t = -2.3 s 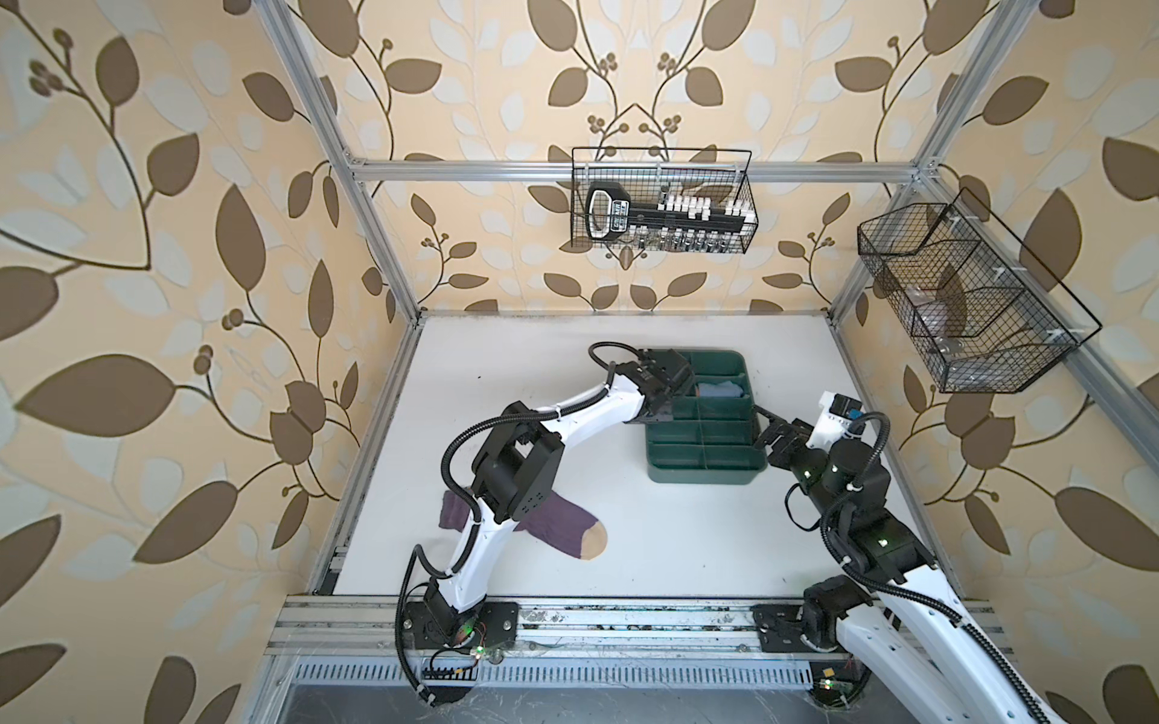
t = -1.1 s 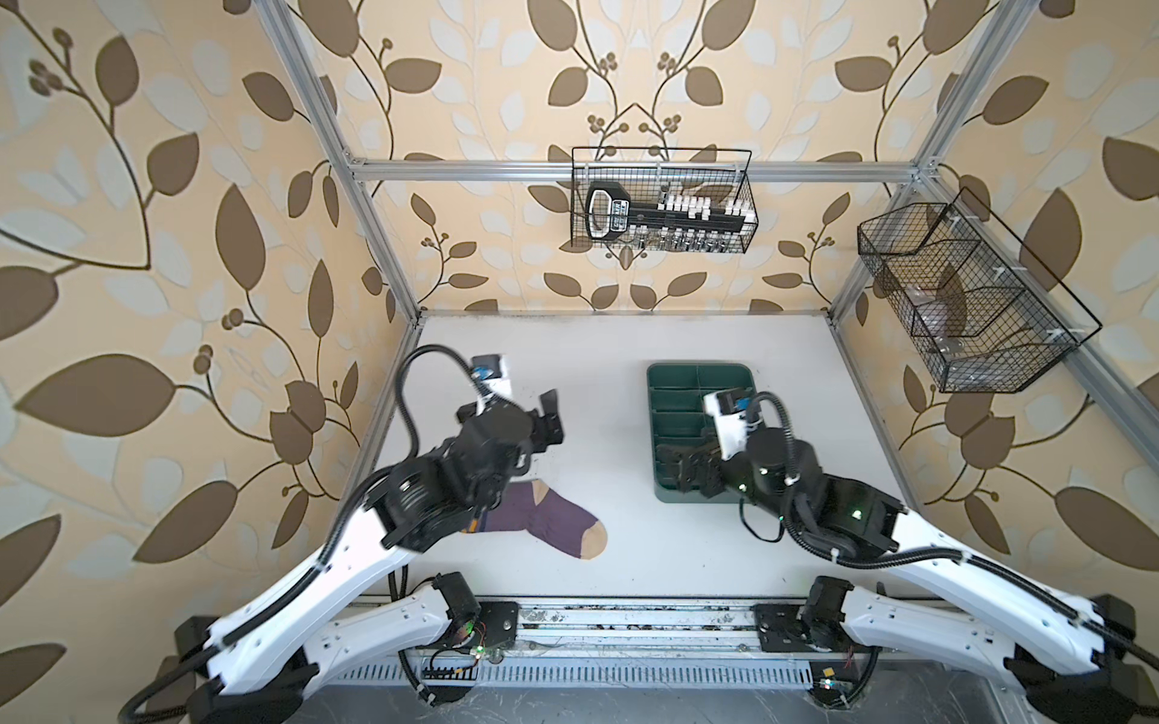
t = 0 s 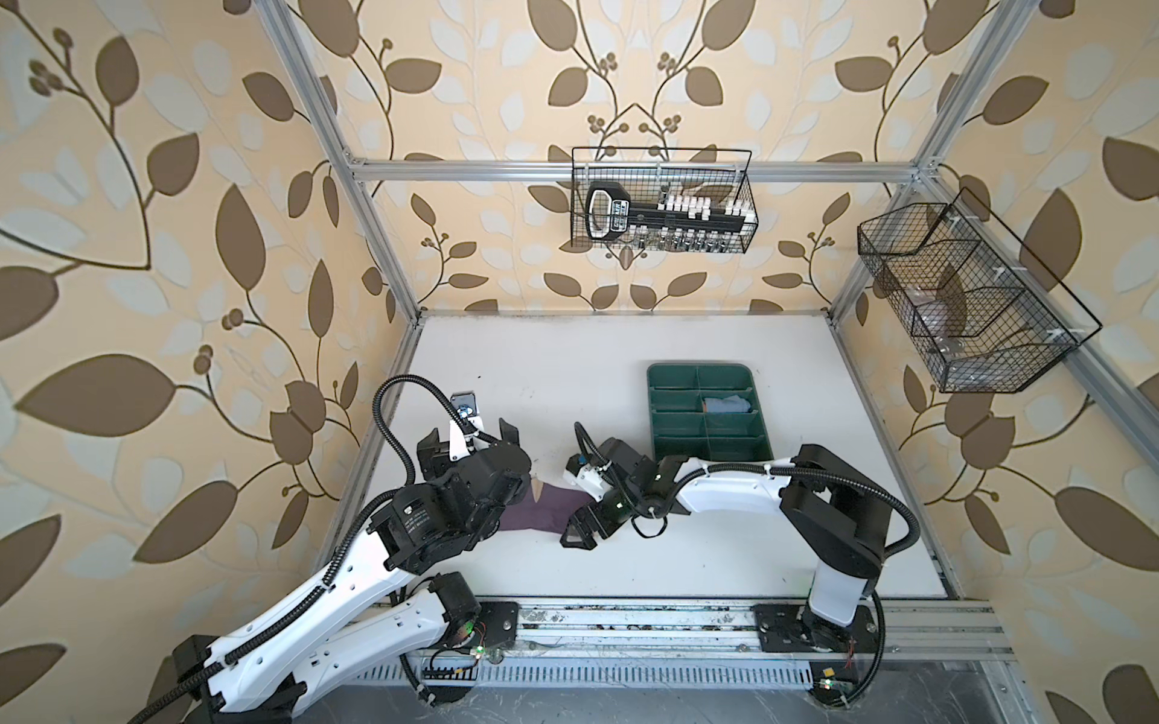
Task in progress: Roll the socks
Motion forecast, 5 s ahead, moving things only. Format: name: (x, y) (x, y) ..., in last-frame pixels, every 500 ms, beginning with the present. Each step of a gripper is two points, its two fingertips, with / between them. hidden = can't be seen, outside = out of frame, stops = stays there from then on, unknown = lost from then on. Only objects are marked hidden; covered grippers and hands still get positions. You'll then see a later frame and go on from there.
purple sock with beige toe: (527, 514) (543, 478) (551, 455) (552, 453) (552, 454) (551, 456) (563, 468) (577, 474) stops
robot's left gripper: (440, 431)/(499, 422) (445, 427)/(504, 421) (433, 432)/(493, 421) (414, 439)/(475, 423) (392, 443)/(456, 424) (402, 442)/(465, 425) (404, 441)/(467, 426) (463, 429)/(520, 435) (453, 432)/(512, 438) (487, 442)/(536, 471) (468, 438)/(520, 467)
robot's right gripper: (563, 542)/(592, 519) (572, 480)/(601, 460) (567, 426)/(597, 403) (530, 501)/(546, 453) (501, 525)/(514, 480) (507, 516)/(515, 498) (545, 525)/(546, 522) (577, 551)/(582, 527) (615, 472)/(627, 448) (625, 565)/(621, 537) (621, 552)/(614, 527)

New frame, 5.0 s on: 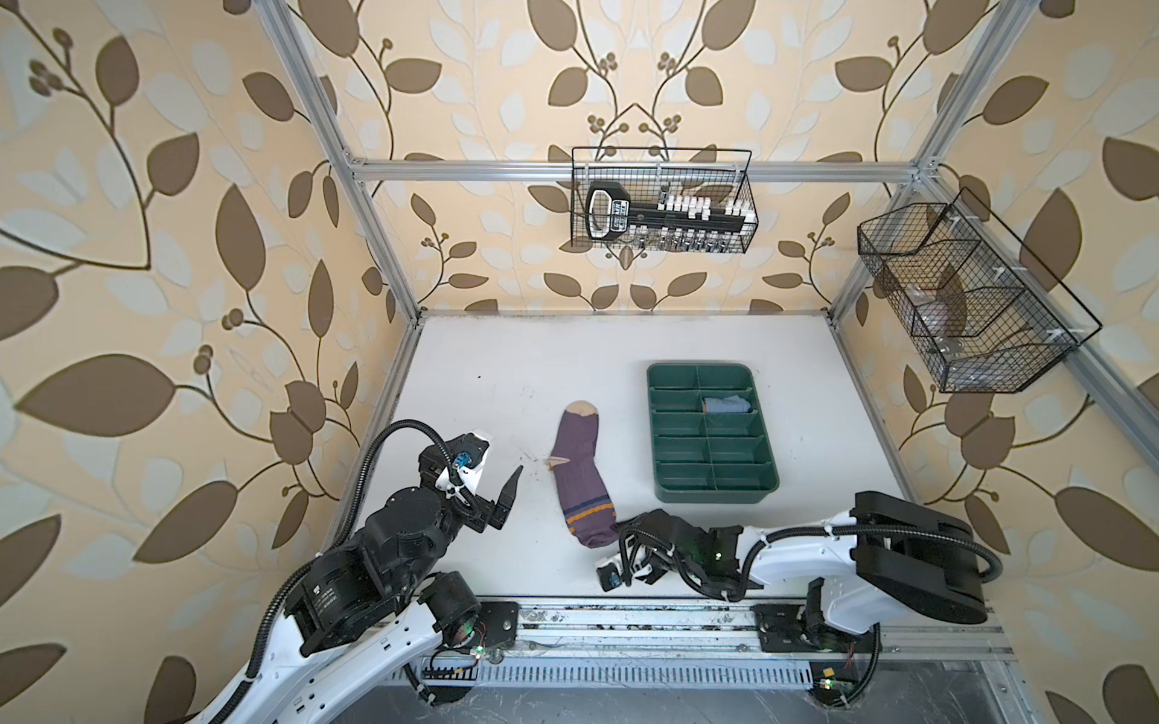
robot's left gripper: (468, 438)/(520, 467) (464, 438)/(517, 467) (455, 436)/(510, 461) (476, 439)/(522, 483) (536, 474)/(547, 524) (571, 508)/(567, 549) (583, 534)/(575, 571) (588, 524)/(585, 552) (586, 527)/(585, 551) (582, 517)/(584, 536) (583, 528)/(583, 530)
robot's right gripper: (621, 552)/(614, 527) (608, 531)/(605, 524) (607, 542)/(606, 540) (601, 540)/(601, 538) (602, 537)/(602, 536) stops

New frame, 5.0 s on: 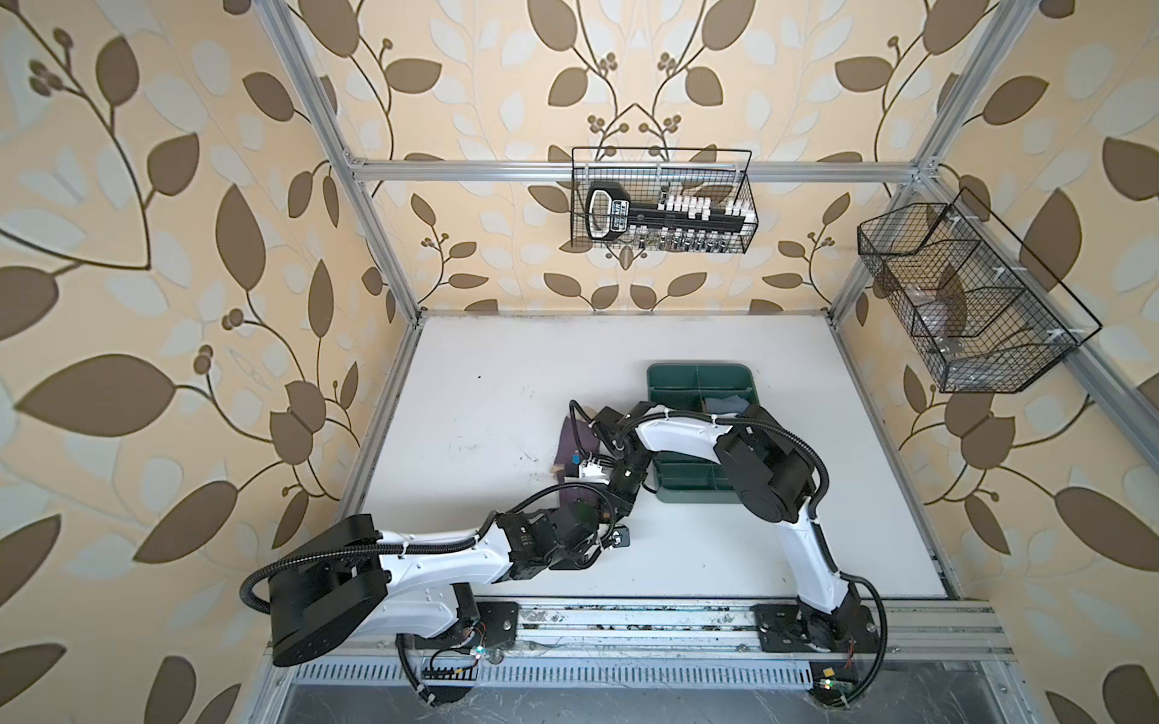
purple sock with beige toe: (579, 471) (578, 472) (576, 481) (576, 490) (576, 492) (576, 492) (576, 496) (579, 510) stops
robot's left gripper: (583, 528)/(583, 530) (571, 537)/(571, 539) (563, 543)/(563, 545) (566, 558)/(566, 559) (566, 558)/(566, 560) (566, 558)/(566, 560) (569, 528)/(570, 545) (517, 444)/(542, 473) (473, 397)/(525, 439) (526, 453)/(548, 509) (594, 530)/(588, 579)
robot's right gripper: (601, 529)/(601, 528) (609, 481)/(610, 474) (642, 505)/(646, 491) (619, 574)/(616, 561) (594, 572)/(587, 548) (585, 560)/(583, 549) (589, 561)/(588, 560) (598, 572)/(597, 571) stops

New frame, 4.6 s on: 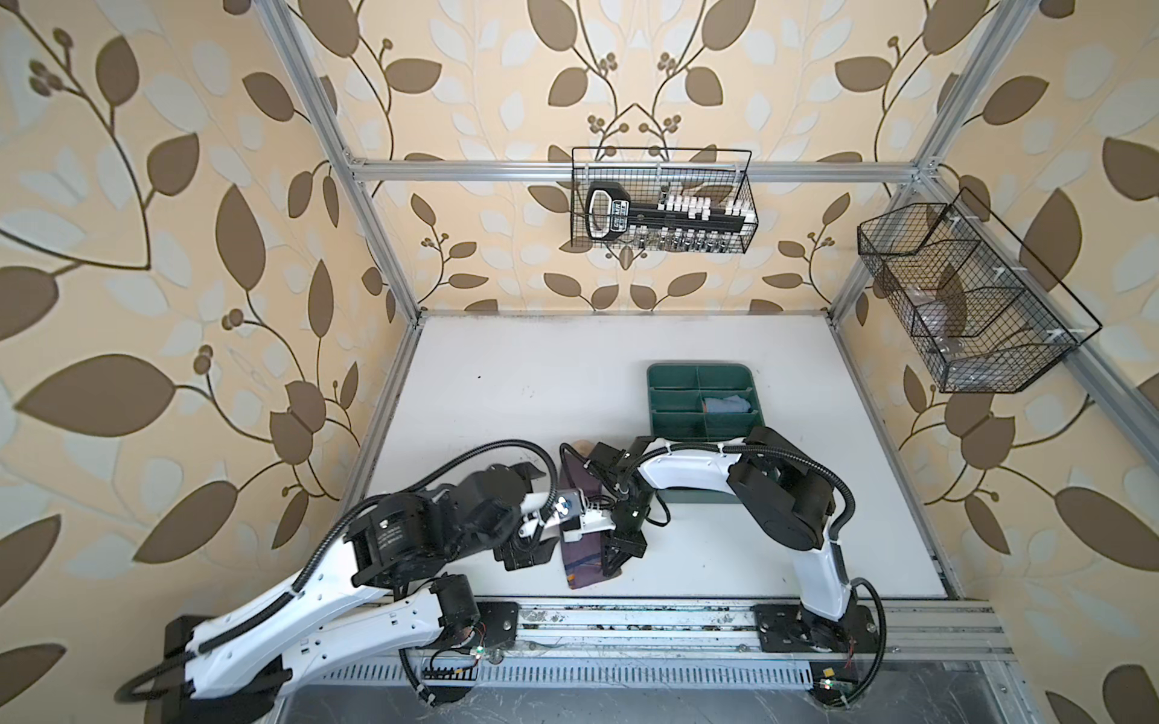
purple sock with beige toe: (583, 516) (583, 514) (582, 512) (582, 510) (580, 501) (576, 485) (572, 470) stops
green divided tray: (710, 431) (710, 431) (710, 431) (710, 431) (710, 431) (721, 421) (744, 402) stops
rolled light blue sock: (726, 404) (726, 404) (726, 404) (726, 404) (726, 404) (736, 393) hidden hidden (755, 375) stops
robot's left gripper: (544, 478)/(556, 536) (598, 540)/(592, 588) (601, 565)/(596, 593) (597, 568)/(594, 584) (595, 559)/(595, 560) (591, 545)/(591, 547) (585, 522)/(586, 523) (586, 513)/(587, 514) (582, 514)/(582, 515) stops
robot's right gripper: (606, 573)/(606, 571) (607, 567)/(606, 566) (607, 566)/(606, 565) (608, 561)/(608, 560) (608, 553)/(608, 552) (622, 526)/(621, 511) (664, 404)/(673, 389) (649, 460)/(654, 441) (632, 539)/(629, 522) (598, 524)/(593, 503) (589, 515)/(588, 514)

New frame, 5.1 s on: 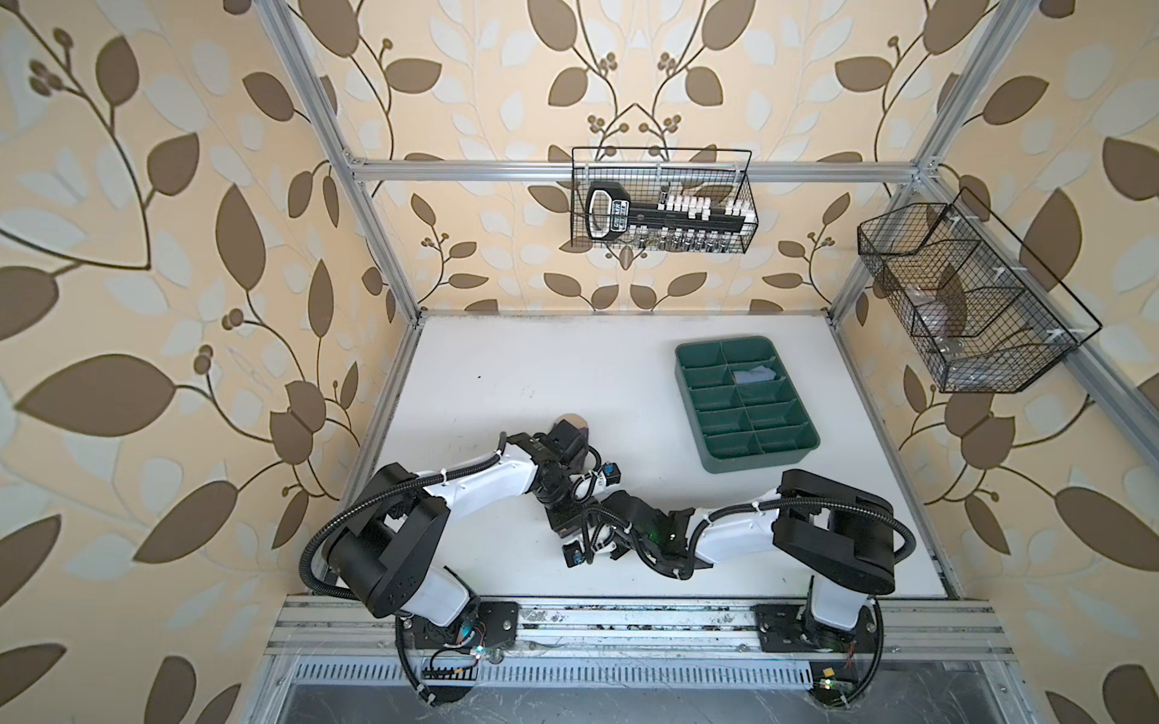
purple sock with beige toe: (572, 474) (574, 479) (574, 478) (594, 469) (618, 458) (624, 465) stops
robot's left gripper: (582, 521)/(582, 522) (543, 431)/(573, 463) (552, 427)/(574, 444) (574, 412)/(597, 424) (610, 412)/(633, 425) (592, 366)/(623, 383) (511, 341)/(564, 367) (552, 467)/(573, 515) (605, 495)/(606, 536) (616, 512)/(616, 517) (606, 515)/(607, 517)
robot's right gripper: (589, 516)/(588, 514) (606, 524)/(606, 522) (609, 522)/(608, 520) (617, 512)/(617, 510) (637, 508)/(637, 506) (641, 516)/(641, 514) (636, 527)/(636, 525) (635, 523)/(635, 521) (635, 522)/(635, 521) (635, 522)/(635, 520) (649, 493)/(653, 469)

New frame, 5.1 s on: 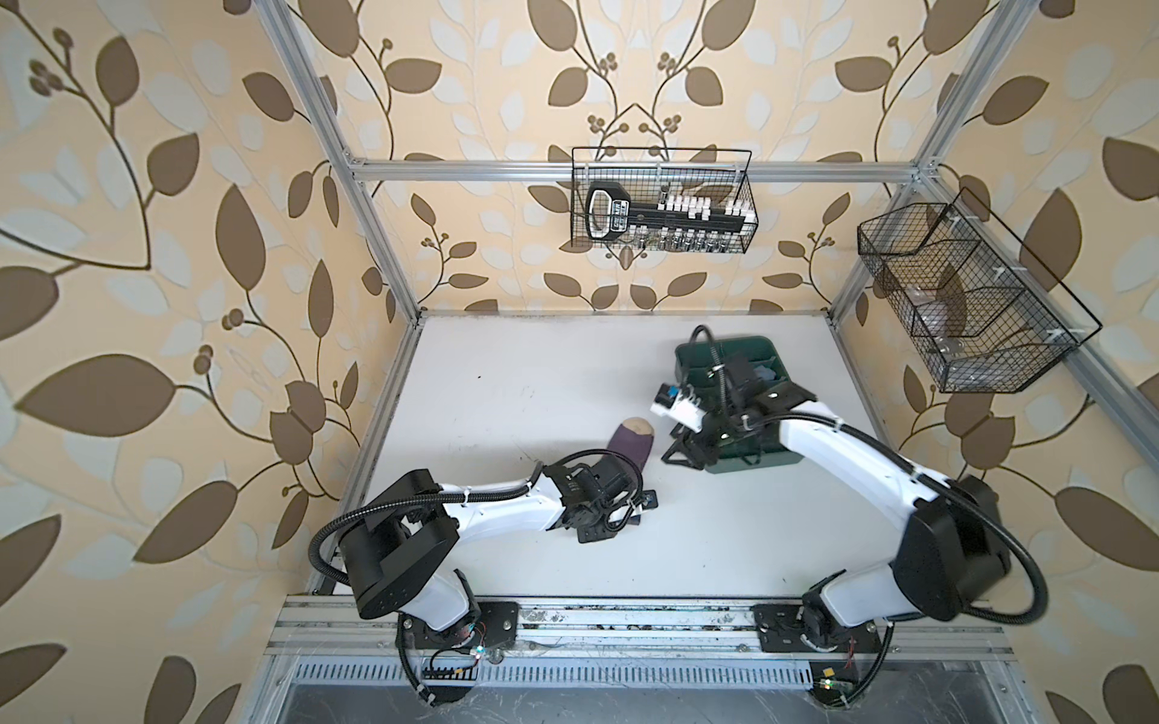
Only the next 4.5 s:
purple sock with beige toe: (623, 469) (625, 469) (625, 469) (624, 469) (624, 469) (623, 469) (628, 492) (631, 508) stops
robot's left gripper: (604, 513)/(605, 516) (613, 507)/(614, 509) (615, 507)/(616, 508) (615, 507)/(616, 508) (614, 506)/(615, 507) (614, 493)/(623, 504) (559, 430)/(582, 452) (528, 463)/(553, 500) (580, 508)/(585, 550) (616, 517)/(620, 551)
robot's right gripper: (663, 461)/(671, 438) (711, 374)/(716, 370) (674, 490)/(680, 471) (643, 538)/(640, 512) (624, 503)/(624, 488) (631, 500)/(630, 496) (650, 528)/(649, 525) (642, 543)/(641, 540) stops

